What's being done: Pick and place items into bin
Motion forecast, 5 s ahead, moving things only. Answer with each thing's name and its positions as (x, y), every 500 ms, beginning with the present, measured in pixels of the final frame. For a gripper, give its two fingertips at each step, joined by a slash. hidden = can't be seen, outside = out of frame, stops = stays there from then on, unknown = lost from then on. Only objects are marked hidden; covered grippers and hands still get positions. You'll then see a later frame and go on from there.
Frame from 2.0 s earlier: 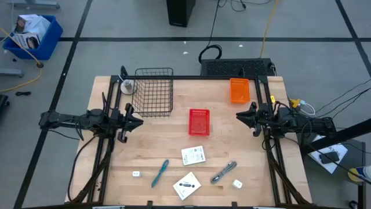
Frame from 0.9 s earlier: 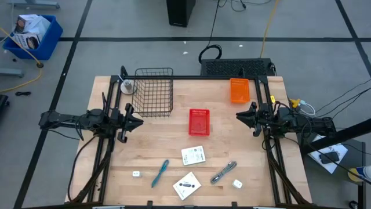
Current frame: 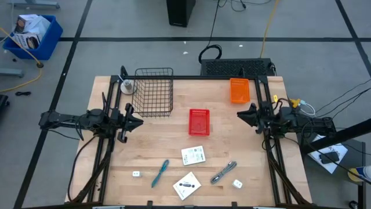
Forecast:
grey bundled cable: (224, 172) (224, 172) (224, 172) (224, 172) (224, 172) (224, 172) (224, 172) (223, 172) (212, 158) (200, 142) (187, 127)
robot's left gripper: (144, 122)/(144, 124) (144, 122)/(144, 124) (144, 114)/(144, 115) (138, 110)/(138, 110) (139, 111)/(139, 111) (139, 111)/(139, 111) (140, 111)/(139, 111) (140, 111)/(139, 111) (140, 111)/(139, 111) (134, 107)/(132, 107) (147, 110)/(143, 109)
robot's right gripper: (238, 115)/(237, 113) (243, 110)/(241, 109) (232, 120)/(230, 119) (220, 160)/(218, 157) (230, 168)/(226, 161) (235, 172)/(231, 164) (234, 171)/(231, 163) (234, 166)/(234, 166) (231, 164)/(231, 164) (212, 145)/(212, 145) (199, 125)/(199, 125)

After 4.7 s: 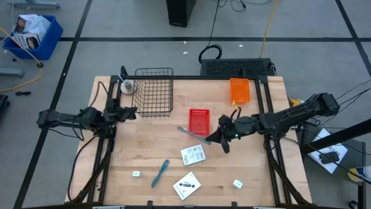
grey bundled cable: (194, 135) (182, 119) (171, 107) (171, 108) (169, 107) (159, 100) (152, 100) (148, 105) (149, 100) (153, 96) (157, 94)
robot's left gripper: (138, 109)/(137, 109) (152, 104)/(148, 104) (164, 101)/(163, 102) (169, 101)/(168, 101) (168, 97)/(168, 97) (155, 88)/(156, 88) (148, 92)/(149, 92) (149, 94)/(152, 93) (148, 86)/(150, 85) (146, 81)/(149, 79) (154, 87)/(157, 85)
robot's right gripper: (205, 138)/(205, 138) (193, 117)/(193, 117) (181, 115)/(181, 115) (180, 119)/(180, 119) (180, 114)/(180, 114) (181, 116)/(181, 115) (182, 118)/(182, 116) (182, 117)/(182, 116) (182, 117)/(182, 116) (182, 117)/(182, 116) (184, 126)/(183, 124)

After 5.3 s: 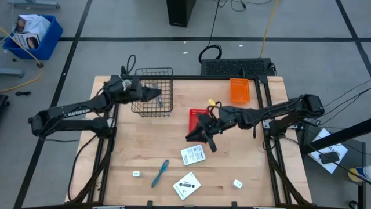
teal bundled cable: (160, 173) (160, 173) (160, 173) (160, 173) (160, 173) (160, 173) (160, 173) (160, 173) (162, 173) (170, 165) (179, 142)
robot's left gripper: (162, 93)/(162, 91) (161, 99)/(156, 97) (159, 139)/(159, 138) (159, 165)/(162, 167) (158, 184)/(163, 187) (153, 178)/(159, 181) (155, 174)/(160, 177) (156, 177)/(161, 180) (157, 180)/(161, 182) (170, 173)/(170, 173) (183, 145)/(183, 145)
robot's right gripper: (187, 140)/(186, 138) (186, 140)/(186, 133) (191, 145)/(191, 137) (199, 145)/(198, 136) (201, 144)/(200, 135) (201, 143)/(201, 135) (200, 139)/(201, 130) (200, 139)/(201, 130) (200, 139)/(200, 130) (198, 139)/(199, 132) (193, 137)/(194, 133)

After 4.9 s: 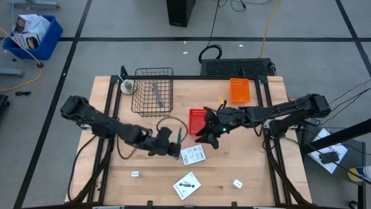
teal bundled cable: (179, 143) (181, 138) (183, 133) (184, 129) (183, 115) (178, 107) (169, 102) (165, 101) (166, 104) stops
robot's left gripper: (180, 150)/(180, 150) (186, 139)/(187, 139) (187, 138)/(187, 139) (187, 138)/(187, 138) (180, 143)/(183, 144) (166, 147)/(170, 149) (159, 134)/(163, 136) (159, 134)/(163, 135) (158, 135)/(162, 137) (158, 138)/(161, 141) (143, 163)/(145, 169)
robot's right gripper: (195, 140)/(196, 135) (189, 123)/(189, 121) (182, 125)/(182, 123) (182, 122)/(182, 122) (182, 109)/(183, 108) (177, 97)/(177, 97) (164, 90)/(164, 90) (164, 89)/(165, 88) (161, 91)/(164, 86) (171, 115)/(171, 108) (189, 131)/(190, 123)

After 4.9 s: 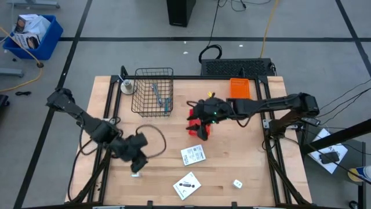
white charger plug: (135, 174) hidden hidden (135, 174) (135, 173) (137, 172) (144, 166) (152, 158) (175, 145) (187, 132) (198, 119)
robot's left gripper: (146, 158)/(148, 164) (137, 173)/(138, 180) (136, 172)/(136, 179) (134, 171)/(134, 177) (136, 171)/(136, 177) (136, 169)/(137, 175) (141, 167)/(142, 170) (150, 159)/(152, 162) (173, 145)/(175, 147) (184, 119)/(187, 120) (196, 111)/(198, 112)
robot's right gripper: (187, 129)/(188, 121) (193, 138)/(194, 130) (193, 137)/(194, 130) (193, 136)/(194, 128) (193, 136)/(194, 128) (193, 136)/(194, 128) (193, 135)/(194, 128) (193, 135)/(194, 128) (200, 128)/(201, 121) (210, 121)/(210, 114) (215, 119)/(213, 111)

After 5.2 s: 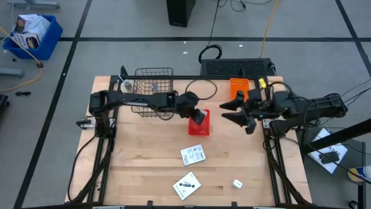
white charger plug: (203, 114) (200, 121) (201, 121) stops
robot's left gripper: (199, 114)/(201, 116) (193, 120)/(197, 122) (193, 120)/(199, 122) (198, 122)/(205, 126) (188, 113)/(195, 119) (180, 112)/(187, 119) stops
robot's right gripper: (223, 114)/(221, 106) (234, 110)/(231, 102) (229, 113)/(226, 106) (230, 124)/(225, 118) (231, 151)/(230, 150) (236, 172)/(239, 169) (243, 184)/(247, 180) (239, 193)/(242, 190) (238, 191)/(244, 186) (234, 185)/(237, 180) (230, 187)/(233, 182)

